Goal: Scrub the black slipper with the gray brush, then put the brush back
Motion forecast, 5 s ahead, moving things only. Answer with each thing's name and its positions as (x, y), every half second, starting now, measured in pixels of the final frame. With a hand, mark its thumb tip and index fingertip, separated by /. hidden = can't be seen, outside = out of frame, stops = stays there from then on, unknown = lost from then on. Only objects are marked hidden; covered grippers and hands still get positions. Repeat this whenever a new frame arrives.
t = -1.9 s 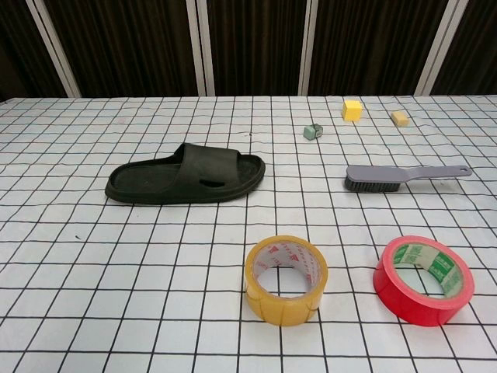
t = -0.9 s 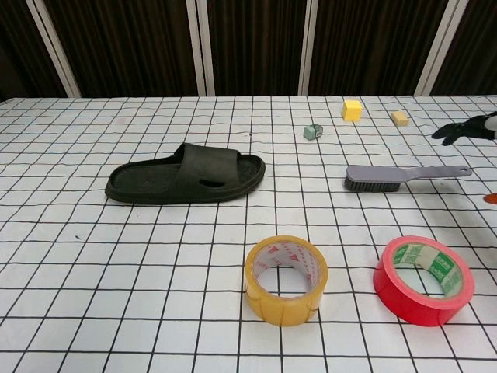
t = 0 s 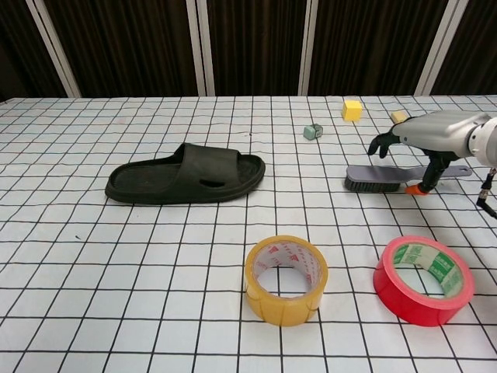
gray brush: (402, 177) (402, 177) (402, 177) (402, 177) (402, 176) (397, 173) (376, 156) (333, 147) (278, 148) (247, 145) (231, 142)
left robot hand: outside outside outside outside outside outside outside (39, 189)/(77, 125) (85, 201)/(122, 148) (97, 217)/(132, 168) (101, 216)/(134, 168)
right robot hand: (405, 190)/(369, 154) (387, 187)/(357, 155) (378, 188)/(356, 164) (377, 188)/(360, 167) (379, 189)/(365, 170) (371, 186)/(358, 166) (350, 168)/(336, 147) (307, 158)/(293, 137) (252, 158)/(240, 137) (222, 155)/(212, 133) (205, 151)/(197, 129)

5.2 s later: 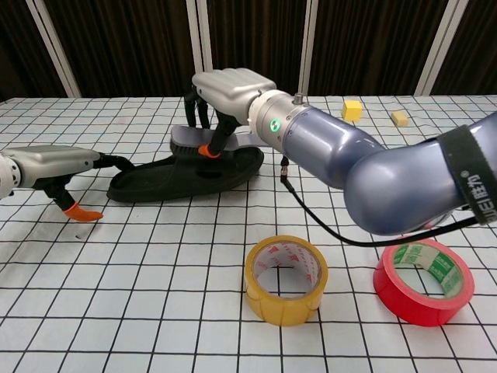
gray brush: (225, 141) (230, 148) (256, 147) (242, 152) (231, 154) (249, 150) (251, 151) (241, 149) (310, 131) (414, 143) (453, 181)
black slipper: (187, 171) (188, 174) (189, 176) (188, 176) (188, 176) (190, 176) (195, 175) (201, 176) stops
left robot hand: (102, 216)/(134, 168) (103, 217)/(134, 169) (102, 218)/(133, 169) (103, 217)/(133, 169) (104, 216)/(134, 169) (105, 217)/(136, 169) (108, 219)/(140, 170) (114, 218)/(146, 168) (85, 202)/(118, 138) (38, 182)/(73, 97) outside
right robot hand: (200, 150)/(192, 127) (203, 159)/(195, 136) (229, 159)/(221, 138) (217, 165)/(209, 143) (208, 168)/(198, 145) (224, 164)/(215, 141) (226, 166)/(216, 142) (217, 165)/(205, 140) (283, 146)/(274, 121) (385, 156)/(377, 132) (425, 193)/(415, 169)

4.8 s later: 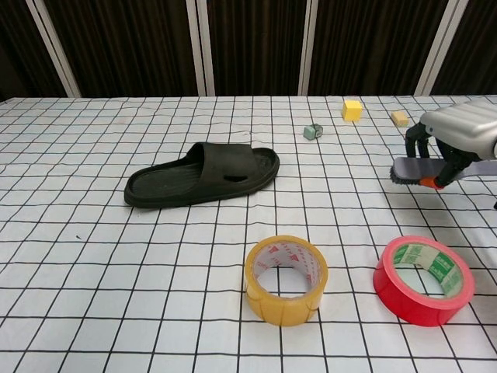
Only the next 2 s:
gray brush: (449, 169) (458, 199) (455, 201) (454, 196) (454, 196)
right robot hand: (420, 182)/(411, 158) (433, 209)/(420, 185) (440, 180)/(403, 148) (456, 170)/(417, 133) outside

